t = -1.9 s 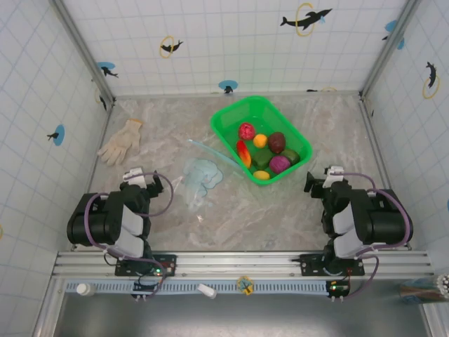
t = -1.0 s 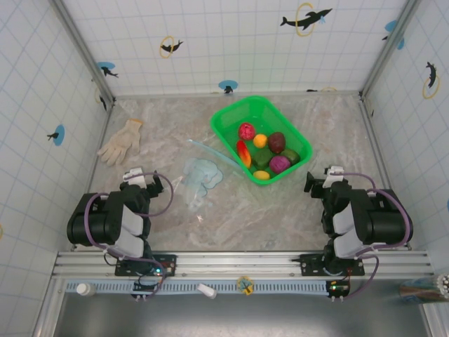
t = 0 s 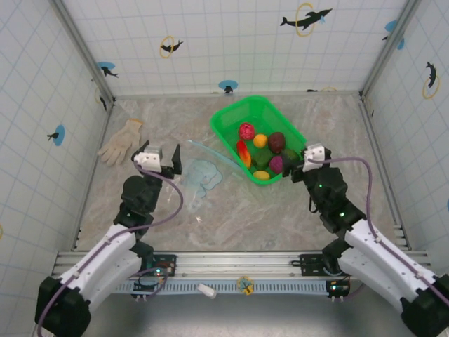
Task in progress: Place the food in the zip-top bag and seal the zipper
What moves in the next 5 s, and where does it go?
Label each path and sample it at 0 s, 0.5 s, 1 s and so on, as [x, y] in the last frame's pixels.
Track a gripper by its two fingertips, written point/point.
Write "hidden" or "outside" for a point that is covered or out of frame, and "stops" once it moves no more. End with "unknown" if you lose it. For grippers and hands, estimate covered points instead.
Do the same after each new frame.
clear zip-top bag with blue zipper: [206, 176] [202, 175] [198, 174] [193, 171] [189, 168] [188, 167] [188, 167] [191, 170] [200, 178] [206, 183] [207, 183]
robot's left gripper: [148, 142]/[177, 145] [159, 157]/[183, 149] [187, 200]/[196, 195] [163, 191]/[173, 187] [186, 153]/[198, 152] [205, 167]/[218, 167] [211, 171]/[217, 171] [213, 175]/[213, 175] [217, 183]/[217, 183] [212, 179]/[212, 179] [207, 188]/[207, 188]
robot's right gripper: [283, 151]/[312, 143] [268, 159]/[295, 153] [244, 196]/[251, 193] [229, 179]/[236, 176] [240, 165]/[249, 162] [276, 153]/[287, 154] [279, 160]/[290, 160] [271, 162]/[282, 161] [236, 179]/[248, 178] [224, 188]/[239, 187] [224, 182]/[224, 182]

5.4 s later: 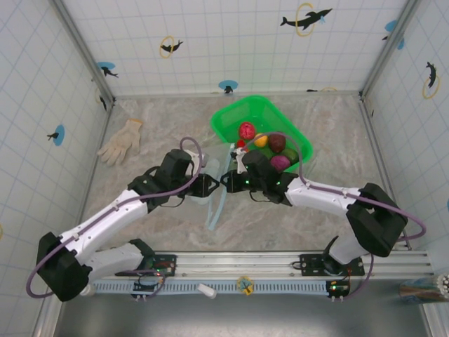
clear zip-top bag with blue zipper: [206, 184] [206, 183] [208, 182] [208, 176] [207, 170] [202, 166] [204, 160] [204, 161] [204, 163] [206, 163] [210, 162]
purple cabbage: [279, 164] [279, 164] [279, 164] [279, 164] [279, 164] hidden [279, 164] [279, 164] [278, 165] [271, 160] [254, 153]
robot's left gripper: [211, 184]/[218, 184] [214, 184]/[219, 184] [218, 186]/[218, 186] [199, 166]/[199, 166] [185, 160]/[185, 160] [197, 159]/[197, 159] [205, 155]/[205, 155] [207, 156]/[207, 156] [207, 158]/[207, 158] [207, 157]/[207, 157] [213, 157]/[213, 157]
robot's right gripper: [220, 180]/[220, 180] [221, 178]/[221, 178] [222, 179]/[222, 179] [231, 181]/[232, 181] [234, 180]/[239, 179] [225, 169]/[239, 164] [260, 146]/[278, 146] [266, 161]/[288, 157] [268, 167]/[284, 163] [264, 149]/[281, 148] [254, 141]/[266, 142]

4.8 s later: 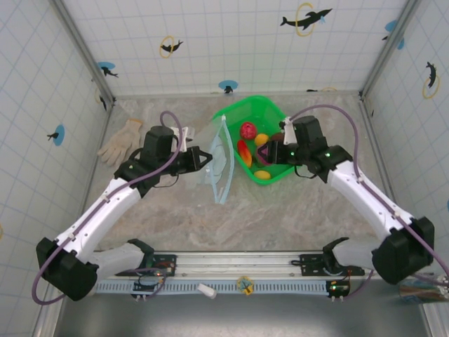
clear zip-top bag with blue zipper: [208, 163] [212, 161] [210, 162] [207, 166] [203, 167] [200, 167] [198, 167] [196, 168] [196, 168] [198, 169] [202, 171]
purple cabbage: [265, 155] [237, 150] [225, 164] [199, 185] [184, 193] [182, 194] [180, 195] [178, 196] [177, 197] [178, 197] [183, 196]
bright red round fruit: [248, 131] [248, 131] [248, 131] [248, 131] [248, 131] [248, 131] [248, 131] [248, 130] [249, 127] [246, 128] [236, 146]
robot's left gripper: [211, 157]/[211, 157] [214, 156]/[214, 156] [215, 154]/[215, 154] [213, 154]/[213, 154] [202, 155]/[202, 155] [201, 156]/[201, 156] [199, 160]/[199, 160] [199, 161]/[199, 161] [198, 161]/[198, 161] [202, 161]/[202, 161] [207, 162]/[207, 162]
robot's right gripper: [259, 151]/[274, 152] [233, 147]/[243, 147] [222, 161]/[235, 162] [214, 160]/[232, 159] [240, 139]/[256, 140] [251, 137]/[270, 137] [239, 121]/[257, 120] [240, 131]/[254, 130] [243, 124]/[257, 124] [237, 132]/[251, 130] [220, 163]/[233, 159]

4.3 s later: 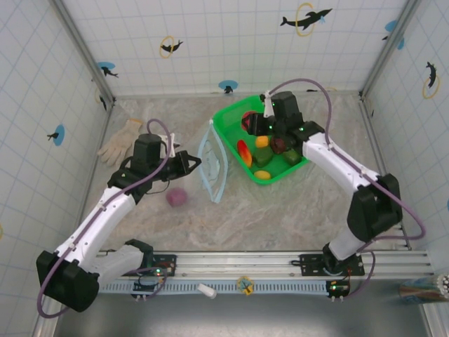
clear zip-top bag with blue zipper: [196, 168] [200, 170] [205, 172] [208, 173] [207, 171] [205, 168] stops
purple cabbage: [176, 197] [181, 196] [186, 195] [189, 194] [187, 195] stops
bright red round fruit: [250, 121] [240, 139] [229, 156] [219, 171] [208, 174] [198, 178] [195, 179] stops
dark maroon fruit: [279, 143] [279, 143] [279, 143] [279, 143] hidden hidden hidden hidden [278, 143] [277, 142] [275, 131]
robot's left gripper: [200, 161]/[200, 161] [206, 161]/[206, 161] [209, 161]/[209, 161] [211, 160]/[211, 160] [208, 158]/[208, 158] [201, 157]/[201, 157] [196, 156]/[196, 156] [198, 157]/[198, 157] stops
robot's right gripper: [243, 121]/[258, 121] [220, 153]/[234, 149] [215, 170]/[228, 165] [208, 172]/[228, 168] [208, 170]/[226, 165] [223, 153]/[242, 148] [259, 149]/[278, 149] [273, 139]/[291, 140] [269, 135]/[287, 137] [269, 141]/[286, 142] [268, 131]/[285, 132]

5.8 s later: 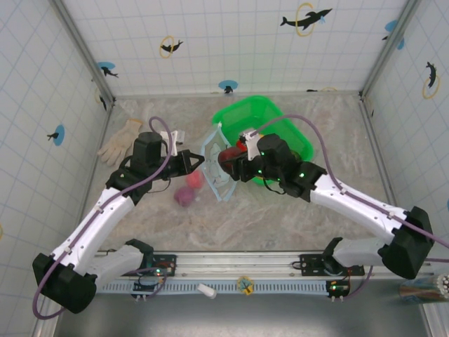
clear zip-top bag with blue zipper: [206, 168] [206, 171] [208, 169] [218, 171] [209, 159] [204, 162] [204, 167] stops
purple cabbage: [184, 196] [185, 196] [193, 197] [206, 203] [190, 186] [179, 183] stops
bright red round fruit: [195, 179] [196, 180] [199, 179] [210, 187] [195, 169] [188, 167] stops
dark maroon fruit: [230, 160] [213, 155] [211, 169] [220, 178] [206, 171] [198, 174] stops
green bell pepper: hidden hidden hidden hidden hidden [262, 157] [262, 157] [262, 157] [262, 157] [267, 145] [235, 159]
robot's left gripper: [203, 159]/[203, 159] [203, 155]/[203, 155] [202, 150]/[202, 150] [201, 147]/[201, 147] [190, 143]/[190, 143] [195, 145]/[195, 145] [200, 152]/[200, 152] [199, 152]/[199, 152] [199, 152]/[199, 152] [200, 150]/[200, 150] [202, 149]/[202, 149]
robot's right gripper: [223, 163]/[238, 156] [202, 158]/[218, 152] [196, 157]/[216, 150] [204, 154]/[223, 146] [209, 147]/[222, 142] [229, 136]/[245, 132] [254, 151]/[274, 151] [250, 153]/[271, 151] [256, 154]/[273, 153] [260, 142]/[277, 142] [231, 160]/[244, 154]

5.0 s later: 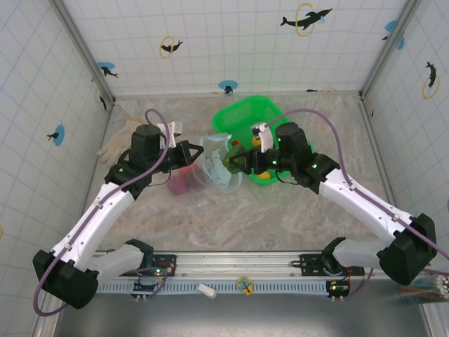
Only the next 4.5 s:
purple cabbage: [178, 185] [181, 186] [185, 190] [189, 195] [191, 200] [190, 198] [187, 192] [184, 187] stops
bright red round fruit: [187, 169] [188, 170] [186, 173] [188, 177] [192, 182] [192, 180] [192, 174] [192, 170] stops
dark maroon fruit: [198, 177] [200, 178] [201, 180] [203, 183] [206, 186] [206, 184] [204, 182] stops
green bell pepper: [235, 159] [220, 168] [213, 163] [207, 165] [204, 175] [205, 173] [207, 169] stops
robot's left gripper: [202, 149]/[202, 149] [204, 150]/[204, 150] [206, 148]/[206, 148] [205, 147]/[205, 147] [202, 148]/[202, 148] [191, 139]/[191, 139] [189, 140]/[189, 140] [204, 153]/[204, 153] [205, 158]/[205, 158] [205, 158]/[205, 158]
robot's right gripper: [231, 159]/[244, 154] [214, 167]/[228, 164] [201, 159]/[216, 159] [193, 158]/[214, 158] [207, 155]/[225, 152] [228, 148]/[240, 145] [257, 146]/[273, 146] [278, 145]/[297, 145] [281, 155]/[300, 153] [279, 156]/[295, 154]

